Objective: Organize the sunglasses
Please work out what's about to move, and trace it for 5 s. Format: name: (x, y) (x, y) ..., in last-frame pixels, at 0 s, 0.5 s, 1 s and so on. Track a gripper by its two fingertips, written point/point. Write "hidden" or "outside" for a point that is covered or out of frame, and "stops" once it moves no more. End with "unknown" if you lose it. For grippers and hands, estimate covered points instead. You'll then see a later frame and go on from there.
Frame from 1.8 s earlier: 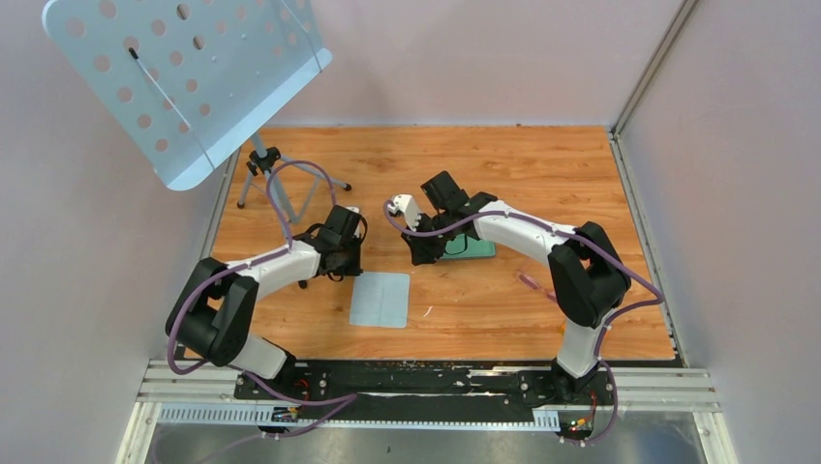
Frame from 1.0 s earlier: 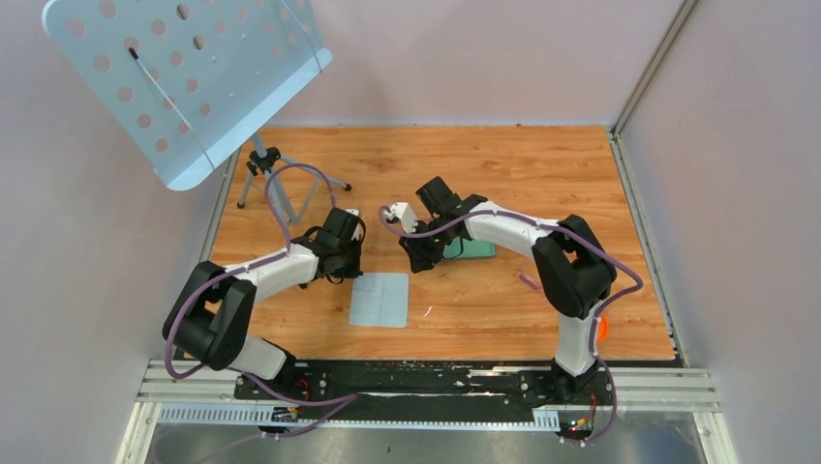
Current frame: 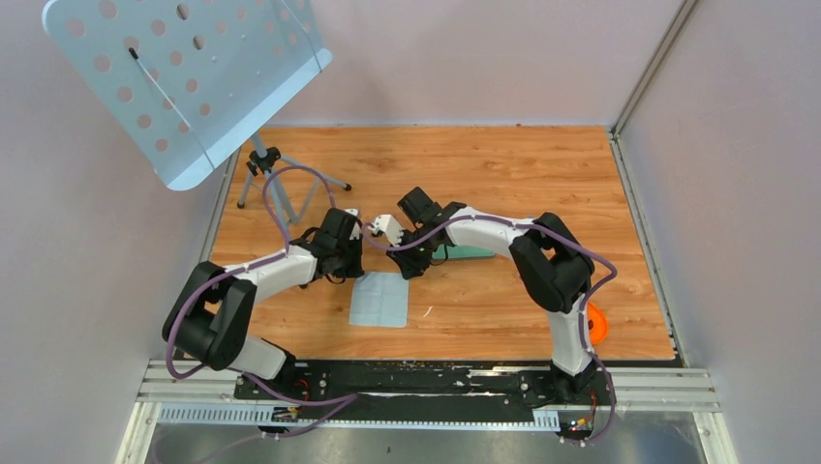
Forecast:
robot's left gripper: (361, 272)/(361, 272) (361, 273)/(361, 273) (361, 273)/(361, 273) (359, 274)/(359, 274) (360, 269)/(360, 269) (359, 271)/(359, 271) (356, 280)/(356, 280) (357, 285)/(357, 285) (356, 291)/(356, 291) stops
robot's right gripper: (404, 278)/(406, 272) (402, 278)/(402, 275) (403, 276)/(403, 274) (404, 275)/(404, 275) (407, 274)/(407, 274) (405, 281)/(405, 281) (403, 289)/(403, 289) (403, 297)/(403, 297) (402, 303)/(402, 303) (402, 307)/(402, 307) (401, 310)/(401, 310)

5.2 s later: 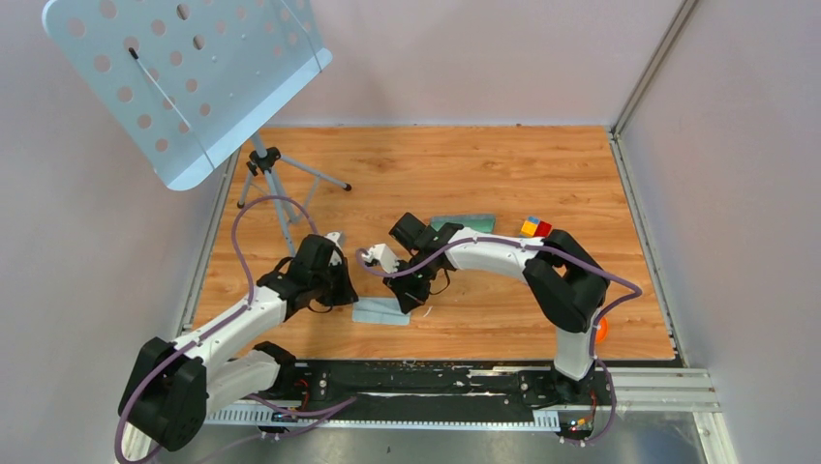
robot's right gripper: (403, 312)/(403, 312) (403, 312)/(403, 312) (404, 317)/(404, 317) (403, 317)/(403, 317) (402, 315)/(402, 315) (404, 312)/(404, 312) (403, 306)/(403, 306) (403, 307)/(403, 307) (402, 313)/(402, 312) (403, 305)/(404, 302) (414, 298)/(415, 295)

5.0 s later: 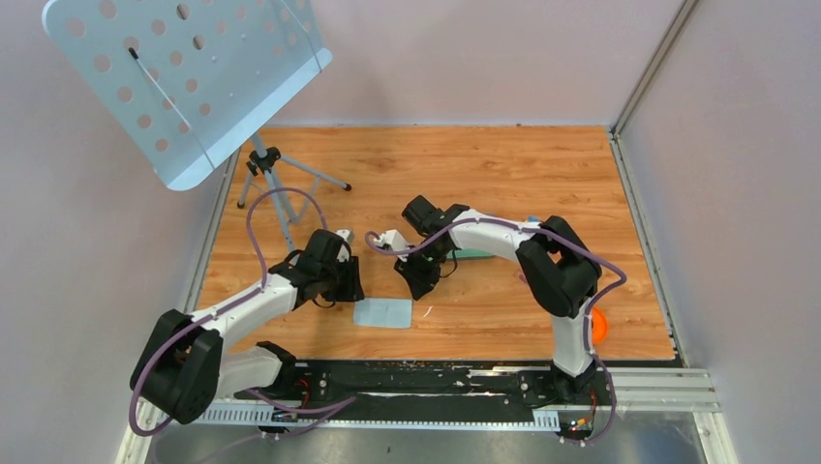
robot's left gripper: (352, 295)/(364, 296) (347, 265)/(362, 269) (343, 279)/(354, 282) (343, 289)/(355, 291) (335, 287)/(351, 288) (331, 287)/(348, 288) (330, 284)/(346, 285) (329, 284)/(345, 285) (329, 284)/(345, 285) (330, 282)/(347, 284) (324, 279)/(345, 280)

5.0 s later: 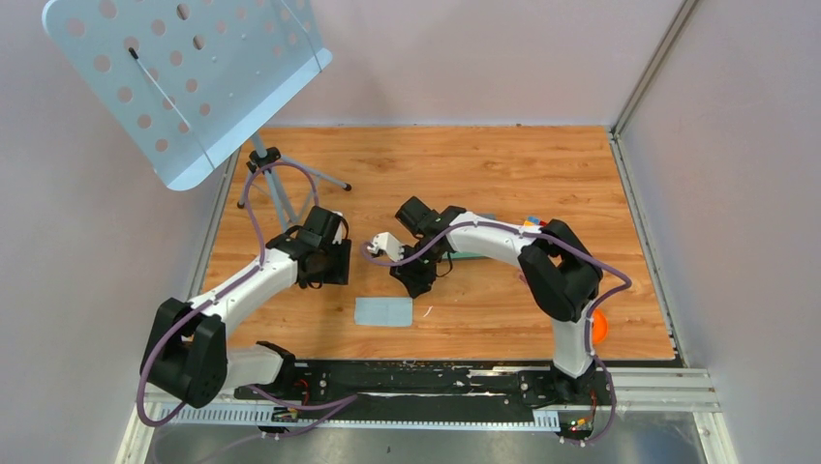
light blue cleaning cloth: (384, 311) (384, 311) (384, 311) (388, 311) (396, 310) (417, 306) (425, 297) stops
robot's left gripper: (324, 279)/(345, 280) (321, 279)/(343, 280) (321, 279)/(343, 280) (321, 280)/(343, 280) (326, 280)/(347, 281) (360, 262)/(375, 263) (383, 266)/(393, 272) (393, 279)/(400, 284) (396, 282)/(399, 285) stops
robot's right gripper: (411, 297)/(412, 289) (409, 302)/(410, 294) (406, 298)/(406, 295) (408, 300)/(408, 298) (425, 305)/(425, 305) (445, 297)/(445, 297) (446, 280)/(446, 280) stops

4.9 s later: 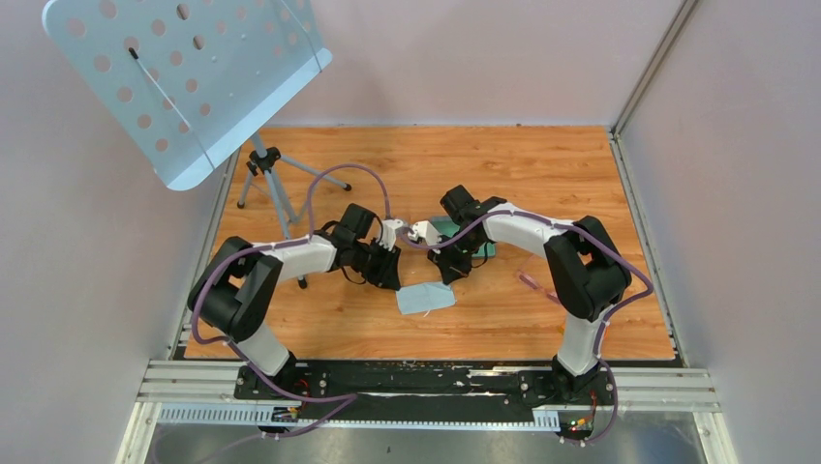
light blue cleaning cloth: (425, 297) (426, 297) (426, 297) (430, 291) (440, 278) (456, 262) (462, 252) stops
robot's left gripper: (397, 285)/(401, 288) (397, 287)/(400, 289) (399, 289)/(399, 290) (406, 284)/(406, 284) (421, 268)/(421, 268) (435, 253)/(435, 253) (444, 241)/(444, 241) (444, 236)/(444, 236) (441, 238)/(441, 238) (440, 237)/(440, 237) (443, 248)/(443, 248)
robot's right gripper: (444, 283)/(444, 283) (445, 284)/(445, 284) (446, 285)/(446, 285) (448, 276)/(448, 276) (462, 267)/(462, 267) (480, 253)/(480, 253) (488, 237)/(488, 237) (488, 237)/(488, 237) (486, 238)/(486, 238) (486, 234)/(486, 234) (493, 236)/(493, 236)

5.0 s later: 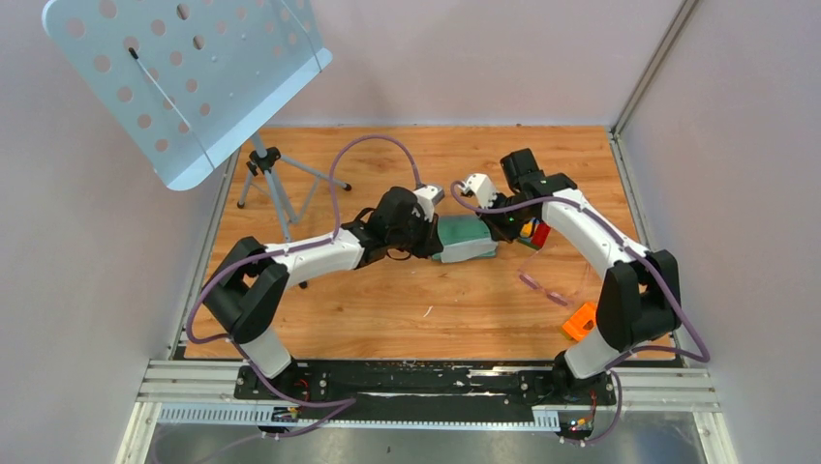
robot's right gripper: (494, 239)/(494, 239) (493, 260)/(493, 260) (489, 256)/(489, 256) (486, 247)/(486, 247) (485, 241)/(485, 241) (485, 240)/(485, 240) stops

